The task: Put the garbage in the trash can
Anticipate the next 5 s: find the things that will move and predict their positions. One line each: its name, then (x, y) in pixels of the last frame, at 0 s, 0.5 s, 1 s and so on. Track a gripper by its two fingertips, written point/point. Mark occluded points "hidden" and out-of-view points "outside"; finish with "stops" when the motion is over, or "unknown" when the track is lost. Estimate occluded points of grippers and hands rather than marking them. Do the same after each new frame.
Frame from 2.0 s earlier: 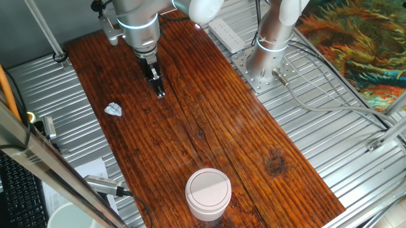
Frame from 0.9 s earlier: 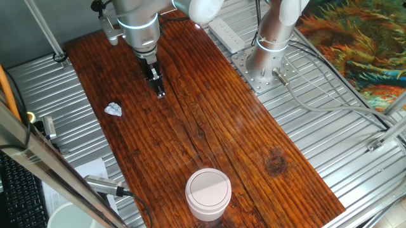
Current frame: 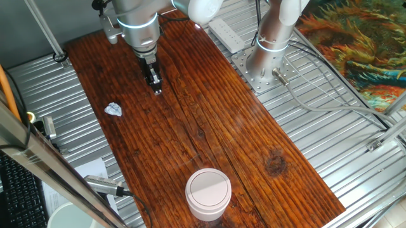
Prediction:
gripper: (157, 94)/(150, 81) (154, 89)/(153, 88) (153, 88)/(153, 88) (153, 88)/(153, 88) (153, 88)/(153, 88) (153, 88)/(153, 88) (153, 88)/(153, 88) (153, 88)/(153, 88) (152, 88)/(152, 88) (139, 89)/(139, 89) (126, 91)/(126, 91)

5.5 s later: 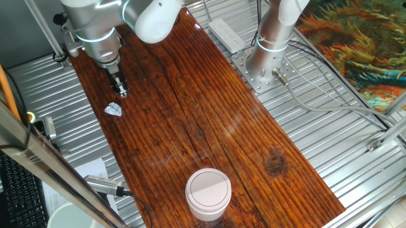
gripper: (122, 95)/(122, 95) (121, 94)/(121, 94) (121, 94)/(121, 94) (121, 94)/(121, 94) (118, 95)/(116, 91) (113, 104)/(108, 95) (113, 109)/(106, 94) (113, 112)/(106, 97) (114, 114)/(107, 100) (115, 115)/(108, 101) (114, 115)/(109, 104)

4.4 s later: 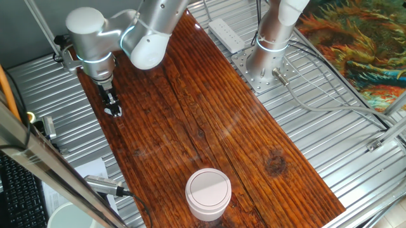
crumpled paper ball: (114, 110) (113, 109) (113, 109) (112, 107) (112, 106) (114, 109) (118, 114) (120, 118) (121, 122) stops
gripper: (115, 115)/(107, 101) (114, 115)/(108, 103) (113, 113)/(110, 106) (112, 112)/(110, 107) (112, 109)/(109, 104) (114, 109)/(110, 105) (118, 114)/(113, 111) (120, 116)/(109, 109) (118, 116)/(109, 108) (116, 121)/(109, 112) (122, 125)/(111, 113)

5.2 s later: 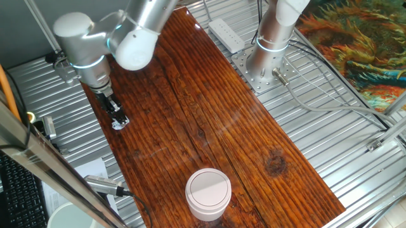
crumpled paper ball: (121, 122) (121, 122) (121, 122) (121, 121) (120, 119) (123, 117) (127, 117) (132, 117) (135, 119) (149, 127) (159, 132)
gripper: (123, 125)/(111, 114) (126, 124)/(114, 114) (124, 125)/(115, 116) (121, 123)/(118, 119) (121, 120)/(117, 116) (125, 117)/(121, 112) (132, 117)/(129, 113) (132, 118)/(128, 113) (135, 119)/(130, 115) (146, 126)/(142, 123) (161, 134)/(157, 129)

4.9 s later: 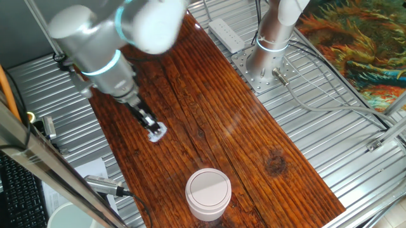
crumpled paper ball: (157, 132) (163, 136) (167, 141) (176, 150) (187, 160) (192, 164) (194, 165) (197, 169) (201, 173) (202, 175) (204, 178)
gripper: (156, 132)/(152, 127) (161, 135)/(157, 130) (164, 137)/(160, 133) (173, 146)/(169, 142) (186, 159)/(182, 154) (194, 164)/(189, 159) (193, 165)/(189, 159) (199, 170)/(194, 165) (202, 173)/(197, 168) (203, 175)/(198, 169) (206, 178)/(201, 173)

